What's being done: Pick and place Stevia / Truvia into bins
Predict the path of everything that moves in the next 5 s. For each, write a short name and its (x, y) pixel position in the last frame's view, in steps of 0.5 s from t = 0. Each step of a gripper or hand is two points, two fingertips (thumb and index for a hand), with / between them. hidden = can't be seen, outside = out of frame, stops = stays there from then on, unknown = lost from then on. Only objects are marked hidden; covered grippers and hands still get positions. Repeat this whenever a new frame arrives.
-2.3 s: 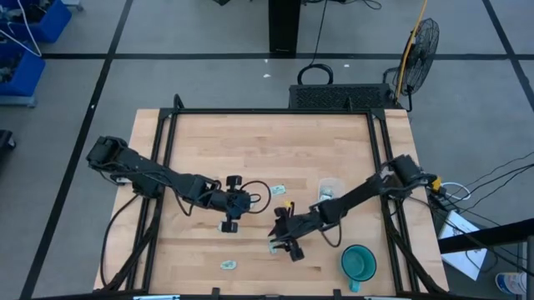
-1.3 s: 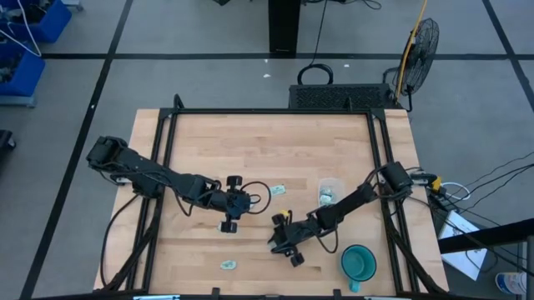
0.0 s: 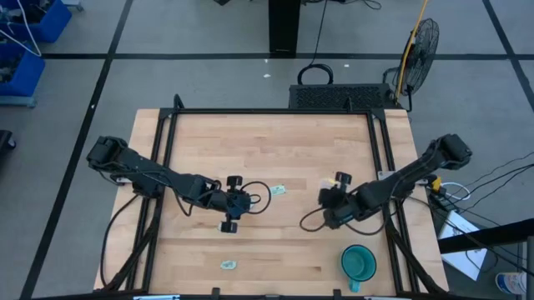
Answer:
green sweetener packet: (278, 190) (278, 190) (278, 190) (278, 190) (278, 190) (278, 190) hidden hidden (326, 200) stops
robot's right gripper: (325, 196)/(325, 196) (331, 197)/(332, 193) (308, 192)/(310, 184) (279, 194)/(281, 182) (275, 194)/(275, 182) (277, 196)/(277, 185) (281, 196)/(281, 192) (294, 185)/(294, 184) (329, 194)/(330, 190) (307, 190)/(309, 182) (300, 191)/(302, 183)

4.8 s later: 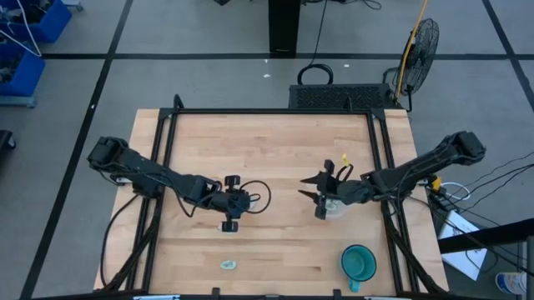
green sweetener packet: (249, 205) hidden hidden hidden hidden (320, 204) (329, 199) stops
robot's left gripper: (246, 201)/(246, 209) (249, 202)/(249, 210) (250, 202)/(251, 209) (251, 202)/(251, 202) (281, 208)/(281, 208) (316, 205)/(316, 205) (326, 197)/(326, 198) (315, 194)/(315, 200) (251, 190)/(251, 194) (208, 197)/(208, 198) (221, 216)/(221, 223)
robot's right gripper: (299, 190)/(301, 181) (301, 191)/(303, 183) (302, 190)/(303, 182) (302, 190)/(303, 182) (309, 196)/(310, 188) (323, 186)/(324, 178) stops

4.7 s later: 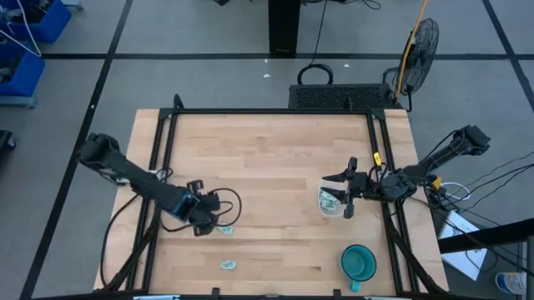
green sweetener packet: (225, 227) (225, 227) (225, 228) (225, 228) (226, 229) (247, 223) (296, 203) (323, 197) (329, 199) stops
robot's left gripper: (208, 205)/(209, 209) (218, 215)/(219, 222) (219, 219)/(220, 225) (222, 222)/(223, 227) (222, 224)/(222, 225) (243, 217)/(243, 217) (293, 195)/(293, 195) (324, 192)/(324, 194) (325, 189)/(325, 193) (324, 199)/(321, 209) (271, 183)/(268, 194)

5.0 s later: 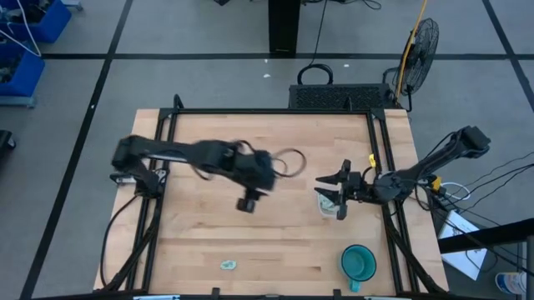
green sweetener packet: (229, 265) (229, 265) (229, 265) (229, 265) (229, 265) (229, 265) (229, 265) (229, 264) (245, 253) (282, 226) (320, 198)
robot's left gripper: (271, 183)/(268, 194) (230, 198)/(228, 210) (225, 251)/(222, 262) (232, 262)/(228, 272) (236, 264)/(231, 274) (239, 262)/(234, 272) (234, 259)/(230, 270) (232, 259)/(229, 267) (243, 252)/(242, 254) (283, 207)/(283, 209) (321, 187)/(321, 189)
robot's right gripper: (316, 187)/(317, 179) (300, 203)/(299, 194) (284, 216)/(283, 207) (280, 200)/(280, 191) (278, 188)/(279, 179) (278, 188)/(279, 179) (278, 188)/(279, 179) (278, 188)/(279, 179) (279, 187)/(280, 179) (307, 186)/(307, 179) (321, 162)/(324, 156)

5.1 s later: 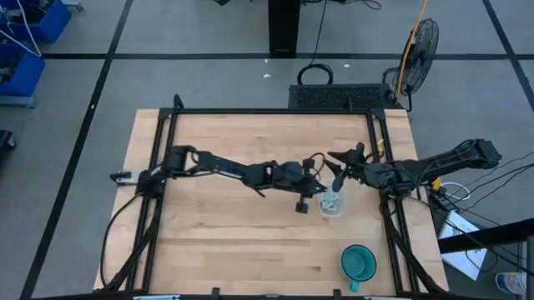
passer-by's hand: outside outside outside outside outside outside outside (53, 70)/(61, 72) (18, 134)/(27, 134) outside outside
robot's left gripper: (326, 188)/(325, 190) (329, 185)/(328, 195) (286, 169)/(284, 181) (208, 158)/(206, 172) (203, 177)/(200, 189) (202, 180)/(199, 193) (196, 179)/(192, 192) (205, 186)/(201, 198) (209, 184)/(206, 196) stops
robot's right gripper: (323, 159)/(328, 153) (327, 160)/(331, 154) (325, 170)/(326, 162) (334, 186)/(333, 178) (336, 194)/(334, 185) (339, 197)/(337, 189) (341, 197)/(338, 189) (341, 197)/(339, 188) (338, 199)/(336, 191) stops

